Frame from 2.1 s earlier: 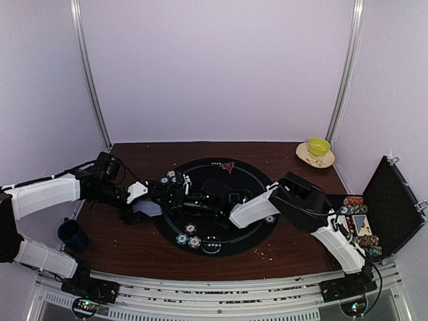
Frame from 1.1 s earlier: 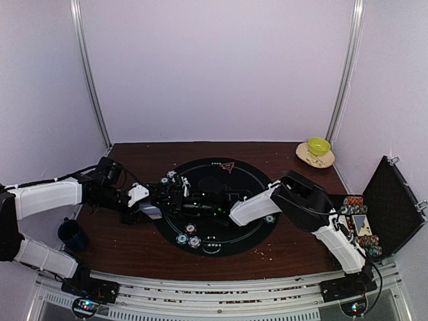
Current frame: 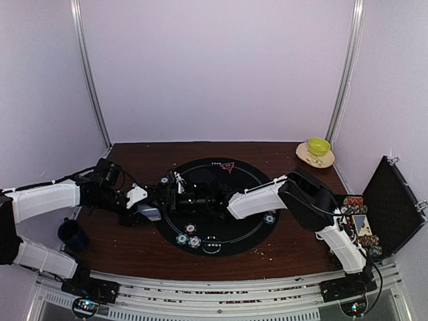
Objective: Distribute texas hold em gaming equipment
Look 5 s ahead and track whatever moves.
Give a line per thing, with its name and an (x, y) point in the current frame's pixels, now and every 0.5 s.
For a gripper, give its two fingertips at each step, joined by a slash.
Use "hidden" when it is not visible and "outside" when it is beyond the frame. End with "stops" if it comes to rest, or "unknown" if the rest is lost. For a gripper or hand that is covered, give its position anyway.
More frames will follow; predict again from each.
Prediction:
deck of playing cards: (148, 212) (150, 207) (154, 193) (156, 193) (157, 195) (157, 198) (156, 200) (156, 202) (155, 202) (152, 196) (150, 193)
blue-backed playing card: (148, 211) (150, 205) (154, 191) (156, 191) (157, 193) (157, 196) (157, 198) (159, 199) (177, 182) (184, 182) (169, 201)
blue-backed playing card: hidden hidden hidden hidden hidden hidden hidden hidden (154, 200) (151, 194) (150, 191)
left gripper: (151, 221)/(149, 203) (153, 216)/(151, 198) (156, 204)/(154, 185) (158, 204)/(156, 185) (159, 206)/(157, 187) (159, 208)/(157, 189) (158, 211)/(156, 192) (158, 213)/(156, 193) (158, 213)/(155, 193) (155, 206)/(152, 187) (153, 204)/(150, 184)
right gripper: (146, 201)/(148, 195) (147, 195)/(150, 191) (157, 183)/(159, 189) (155, 185)/(159, 194) (156, 193)/(160, 199) (158, 195)/(161, 200) (160, 196)/(162, 201) (165, 195)/(166, 197) (185, 177)/(185, 179) (190, 177)/(191, 179) (173, 196)/(174, 198)

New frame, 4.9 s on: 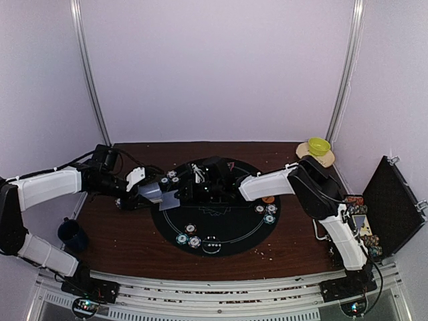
deck of playing cards: (150, 193) (150, 192) (150, 192) (150, 192) (150, 191) (152, 192) (153, 194) (153, 198) (152, 200) stops
blue-backed playing card: (170, 200) (162, 210) stops
blue-backed playing card: (150, 191) (150, 190) (150, 190) (150, 190) (150, 189) (152, 190) (153, 192) (153, 196) (152, 198) (154, 199) (158, 199)
left gripper: (153, 204)/(150, 185) (154, 203)/(150, 184) (154, 203)/(150, 184) (154, 203)/(150, 184) (154, 201)/(150, 182) (156, 203)/(151, 183) (157, 205)/(152, 186) (157, 209)/(152, 189) (156, 211)/(152, 192) stops
right gripper: (174, 195)/(175, 197) (167, 204)/(168, 206) (165, 202)/(168, 207) (166, 189)/(169, 197) (183, 179)/(185, 189) (158, 186)/(162, 197) (153, 186)/(159, 197) (153, 192)/(158, 200) (154, 194)/(157, 198) (158, 192)/(159, 195) (165, 191)/(166, 193)

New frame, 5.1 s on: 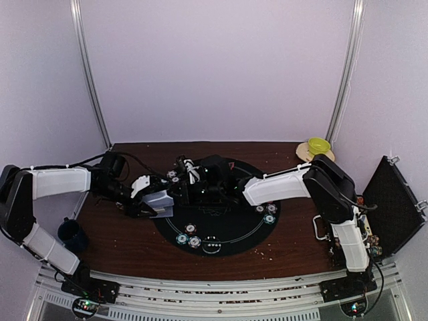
deck of playing cards: (153, 203) (153, 201) (153, 198) (153, 197) (153, 197) (153, 197) (153, 197) (152, 196) (153, 194) (158, 194) (161, 196)
blue-backed playing card: (159, 199) (184, 196) (214, 212) (234, 227) (234, 233) (231, 237) stops
blue-backed playing card: hidden (153, 198) (153, 196) (152, 195) (152, 195) (152, 195) (152, 194) (152, 194) (153, 192) (158, 192) (161, 194)
left gripper: (157, 213)/(153, 194) (158, 212)/(153, 192) (157, 210)/(153, 190) (157, 209)/(153, 189) (157, 209)/(153, 189) (157, 209)/(153, 189) (157, 208)/(153, 188) (156, 207)/(152, 187) (157, 205)/(153, 186) (162, 205)/(158, 185) (165, 207)/(161, 187)
right gripper: (167, 191)/(167, 193) (193, 191)/(193, 193) (223, 211)/(224, 213) (243, 230)/(244, 231) (241, 236)/(243, 237) (236, 239)/(237, 240) (235, 234)/(236, 239) (233, 209)/(225, 227) (194, 165)/(191, 180) (170, 183)/(174, 192) (162, 193)/(166, 199)

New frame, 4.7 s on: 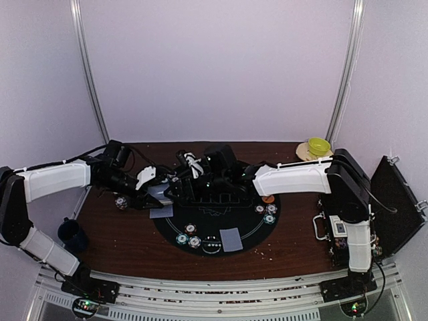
deck of playing cards: (160, 195) (161, 197) (162, 198) (162, 199) (163, 199) (162, 201) (161, 202) stops
blue-backed playing card: (160, 193) (161, 195) (162, 195) (164, 195) (184, 182) (228, 161) (251, 174) (263, 184) stops
left gripper: (164, 206)/(160, 186) (165, 208)/(161, 188) (165, 209)/(161, 189) (166, 210)/(162, 190) (166, 210)/(162, 190) (165, 211)/(161, 191) stops
right gripper: (163, 193)/(169, 199) (161, 194)/(165, 199) (166, 192)/(168, 195) (171, 192)/(172, 194) (191, 176)/(192, 178) (235, 157)/(235, 159) (256, 169)/(256, 171) (267, 178)/(268, 180) (268, 178)/(269, 181) (268, 169)/(268, 176) (235, 163)/(236, 172)

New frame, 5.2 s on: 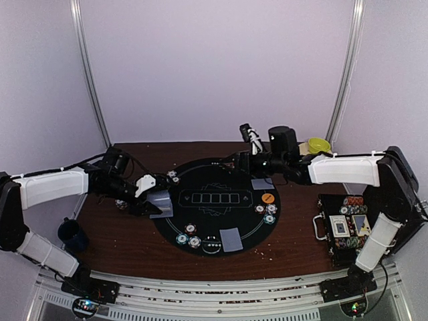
blue-backed playing card: (158, 199) (157, 199) (157, 201) (157, 202) (159, 202) (160, 202) (161, 202) (166, 202) (193, 185) (182, 189) (172, 198)
right gripper: (219, 161)/(222, 171) (170, 192)/(174, 202) (157, 197)/(163, 207) (156, 200)/(162, 207) (161, 199)/(164, 203) (168, 197)/(168, 199) (168, 195)/(169, 197) (175, 196)/(176, 198) (202, 176)/(202, 178) (189, 181)/(189, 183) (178, 190)/(179, 192)

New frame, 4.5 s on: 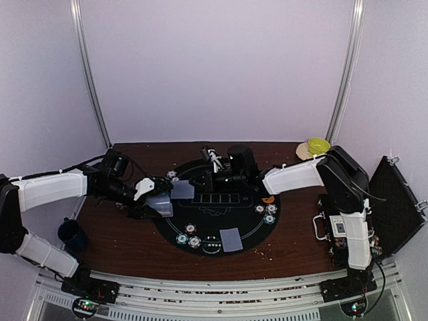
blue-backed playing card: (182, 189) (172, 198) (163, 206) (162, 207) stops
right gripper: (189, 181)/(189, 183) (178, 190)/(179, 192) (168, 198)/(169, 200) (167, 199)/(169, 202) (167, 197)/(170, 203) (167, 191)/(171, 200) (175, 187)/(179, 197) (178, 192)/(181, 203) (162, 198)/(168, 207) (158, 201)/(164, 209) (162, 201)/(165, 205)

